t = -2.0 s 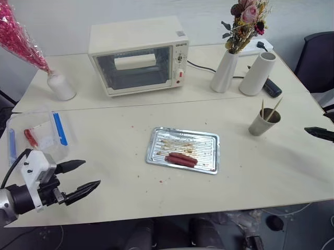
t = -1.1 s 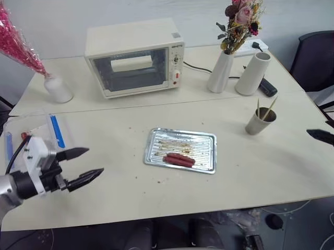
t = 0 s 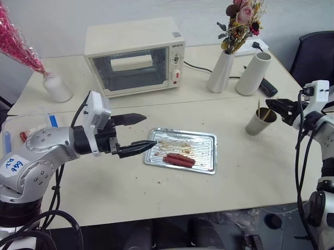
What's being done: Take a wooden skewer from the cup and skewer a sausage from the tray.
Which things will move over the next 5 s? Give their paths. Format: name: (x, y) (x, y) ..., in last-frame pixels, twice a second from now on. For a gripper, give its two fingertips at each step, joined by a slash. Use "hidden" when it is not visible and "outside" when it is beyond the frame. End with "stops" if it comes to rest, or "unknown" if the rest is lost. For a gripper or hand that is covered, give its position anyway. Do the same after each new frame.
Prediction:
wooden skewer: (265, 115) (266, 116) (266, 115) (268, 88) (270, 61) (229, 61) (179, 89) (169, 93) (167, 94) (167, 94) (160, 87)
left gripper: (147, 118)/(158, 142) (148, 113)/(159, 138) (150, 113)/(160, 138) (151, 110)/(162, 135) (152, 108)/(163, 133) (153, 102)/(168, 124) (150, 91)/(171, 108) (162, 92)/(173, 102) (165, 92)/(172, 98) (166, 91)/(169, 94) (153, 91)/(156, 93)
right gripper: (265, 101)/(276, 99) (270, 97)/(273, 94) (268, 103)/(271, 102) (273, 70)/(276, 68) (278, 37)/(281, 35) (241, 33)/(244, 30) (190, 67)/(192, 65) (180, 71)/(182, 69) (178, 73)/(180, 70) (178, 73)/(181, 71) (184, 77)/(180, 63)

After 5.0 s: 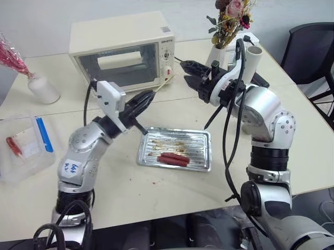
wooden skewer: (160, 87) (123, 96) (125, 122) (128, 120) (129, 118) (128, 120) (128, 130) (144, 141) (145, 141) (144, 139) (144, 136)
red sausage: (172, 161) (172, 162) (172, 162) (172, 162) (173, 161) (175, 156) (184, 145) (192, 139) (189, 137) stops
left gripper: (153, 91)/(156, 93) (112, 99)/(114, 102) (113, 123)/(114, 126) (116, 121)/(118, 124) (118, 119)/(119, 122) (117, 120)/(118, 123) (116, 128)/(117, 131) (127, 139)/(127, 142) (129, 139)/(129, 142) (128, 136)/(128, 139) (127, 133)/(127, 137)
right gripper: (184, 77)/(180, 63) (182, 106)/(195, 93) (178, 162)/(181, 153) (173, 167)/(178, 156) (171, 167)/(176, 156) (176, 160)/(179, 153) (188, 148)/(189, 142) (196, 142)/(197, 134) (194, 141)/(195, 134) stops

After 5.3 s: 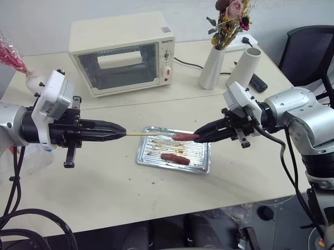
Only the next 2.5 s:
wooden skewer: (144, 134) (149, 135) (155, 136) (135, 127) (49, 125) (17, 141)
red sausage: (188, 137) (185, 137) (181, 137) (155, 123) (59, 117) (20, 131)
left gripper: (126, 131)/(126, 135) (132, 132)/(132, 135) (138, 132)/(138, 136) (120, 127)/(121, 130) (41, 131)/(43, 134) (1, 140)/(10, 140)
right gripper: (194, 141)/(194, 133) (190, 141)/(191, 133) (187, 141)/(186, 131) (185, 123)/(184, 108) (179, 113)/(181, 90) (174, 119)/(174, 91)

